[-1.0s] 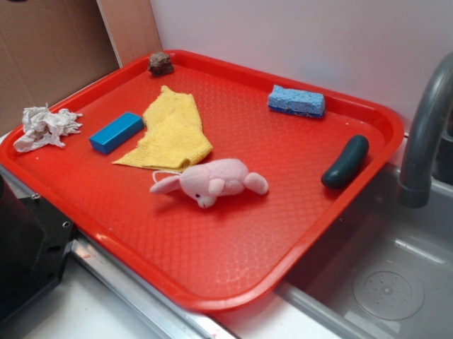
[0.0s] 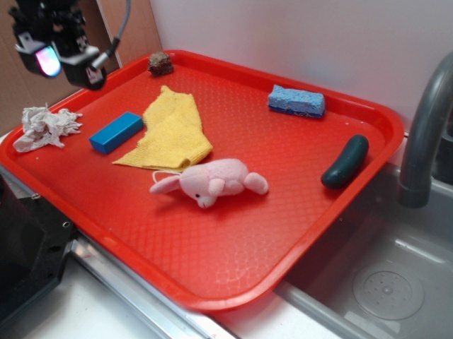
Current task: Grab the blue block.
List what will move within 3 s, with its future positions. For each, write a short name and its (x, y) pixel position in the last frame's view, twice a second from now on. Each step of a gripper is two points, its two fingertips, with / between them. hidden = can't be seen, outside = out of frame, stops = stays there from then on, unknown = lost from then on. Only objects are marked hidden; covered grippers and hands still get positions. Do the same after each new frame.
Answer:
blue rectangular block: (117, 133) (117, 133) (118, 134) (113, 110) (104, 70) (95, 29) (89, 4)
black robot gripper: (51, 76)/(88, 88) (84, 114)/(117, 132) (103, 132)/(130, 150) (96, 111)/(123, 127) (83, 73)/(114, 89) (70, 34)/(105, 50) (62, 11)/(99, 27)

